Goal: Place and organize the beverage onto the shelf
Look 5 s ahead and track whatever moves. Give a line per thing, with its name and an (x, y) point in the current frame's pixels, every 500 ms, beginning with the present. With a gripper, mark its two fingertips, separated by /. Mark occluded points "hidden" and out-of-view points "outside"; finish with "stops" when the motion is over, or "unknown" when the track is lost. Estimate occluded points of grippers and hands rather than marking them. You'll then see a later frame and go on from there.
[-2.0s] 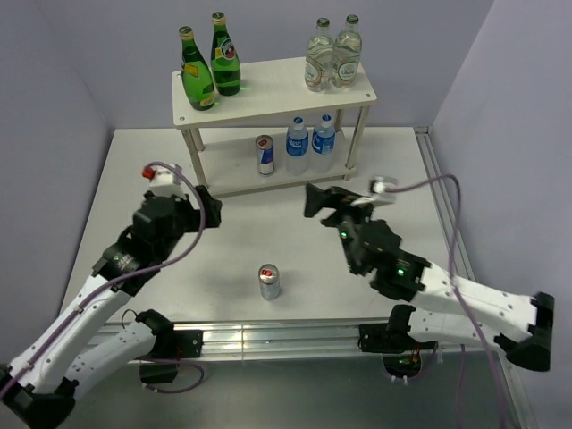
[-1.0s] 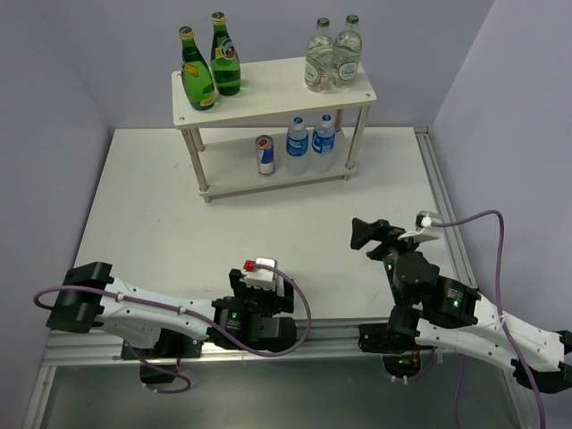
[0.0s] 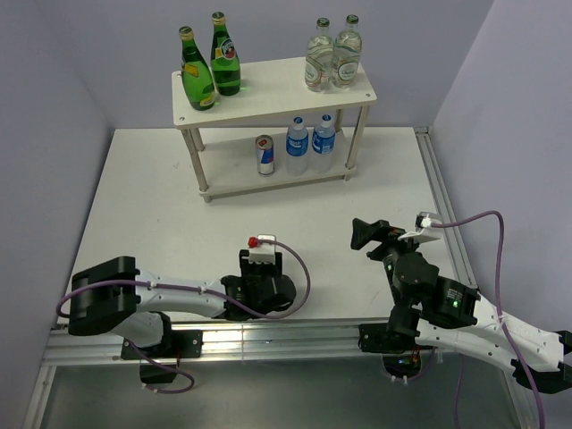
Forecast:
silver and blue Red Bull can: hidden hidden hidden hidden hidden hidden hidden hidden (242, 215) (244, 248) (247, 275)
robot's left gripper: (256, 256)/(274, 257) (230, 185)/(248, 182) (220, 144)/(237, 141) (229, 136)/(246, 132) (234, 159)/(251, 156) (236, 150)/(253, 147) (227, 155)/(256, 149) (213, 160)/(244, 153) (219, 180)/(247, 170) (235, 218)/(253, 194) (232, 269)/(248, 239)

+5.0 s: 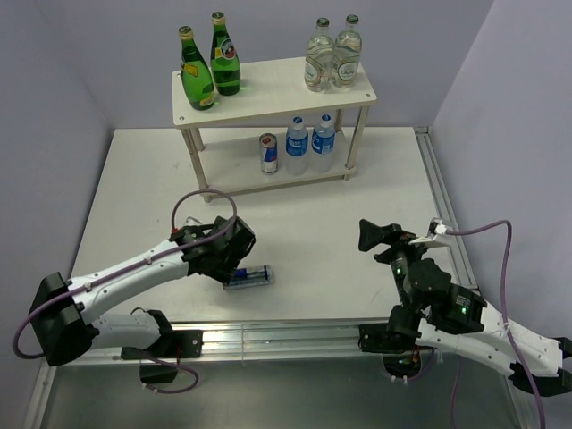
silver and blue Red Bull can: (248, 277) (249, 299) (250, 313) (259, 296) hidden (229, 167) hidden (237, 151) hidden hidden hidden
robot's left gripper: (234, 270)/(249, 241) (248, 304)/(270, 279) (229, 324)/(253, 301) (246, 292)/(259, 279) (248, 201)/(263, 189) (223, 176)/(237, 165) (248, 199)/(265, 199) (228, 148)/(247, 146) (233, 140)/(250, 137) (233, 148)/(249, 146) (228, 152)/(256, 149)

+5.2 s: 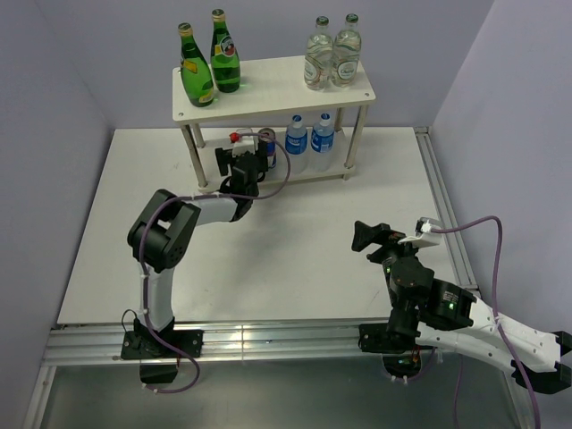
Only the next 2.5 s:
robot's left gripper: (228, 156)/(256, 152) (230, 159)/(260, 156) (234, 164)/(268, 163) (188, 175)/(226, 172) (194, 181)/(232, 180) (194, 182)/(232, 180)
robot's right gripper: (358, 221)/(386, 229) (358, 221)/(387, 230) (348, 209)/(378, 213) (331, 201)/(365, 200) (334, 201)/(368, 201) (335, 200)/(370, 200)

